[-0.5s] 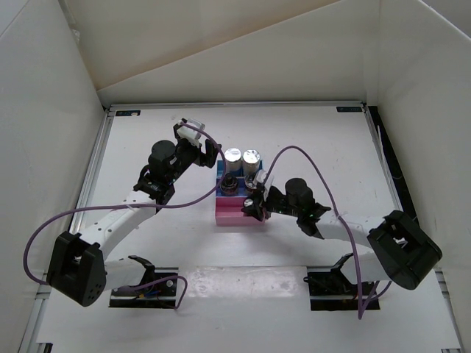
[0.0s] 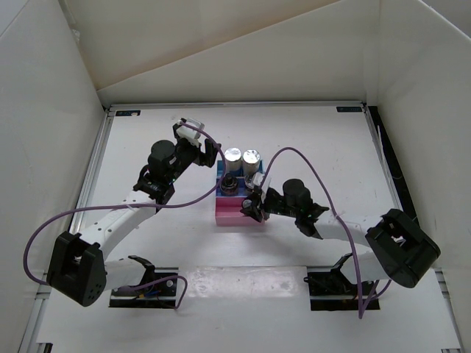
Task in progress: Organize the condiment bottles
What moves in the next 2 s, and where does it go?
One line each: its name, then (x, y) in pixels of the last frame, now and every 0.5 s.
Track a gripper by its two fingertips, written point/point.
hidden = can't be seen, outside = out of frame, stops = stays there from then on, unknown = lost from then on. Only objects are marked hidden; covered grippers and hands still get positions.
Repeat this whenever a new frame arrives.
robot's left gripper: (201, 134)/(220, 144) (201, 134)/(220, 144) (201, 134)/(220, 144) (185, 141)/(207, 149) (163, 164)/(188, 169)
robot's right gripper: (240, 209)/(244, 199) (238, 212)/(246, 194) (236, 206)/(245, 186) (273, 174)/(292, 156) (292, 182)/(314, 173)

